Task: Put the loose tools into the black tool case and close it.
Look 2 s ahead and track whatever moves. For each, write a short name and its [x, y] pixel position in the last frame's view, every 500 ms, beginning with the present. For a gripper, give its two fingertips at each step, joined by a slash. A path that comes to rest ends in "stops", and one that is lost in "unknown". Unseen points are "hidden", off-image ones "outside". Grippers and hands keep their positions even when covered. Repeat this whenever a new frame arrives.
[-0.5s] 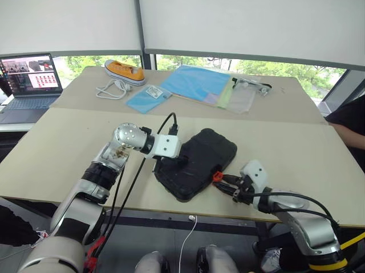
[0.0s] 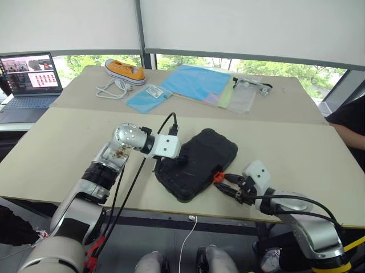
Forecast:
left gripper: [188, 158]/[186, 162] [188, 158]/[186, 162] [188, 158]/[186, 162] [186, 157]/[185, 161] [182, 151]/[180, 160]
right gripper: [214, 183]/[223, 176] [222, 187]/[226, 183] [216, 183]/[218, 180] [217, 171]/[218, 168] [228, 179]/[232, 172]

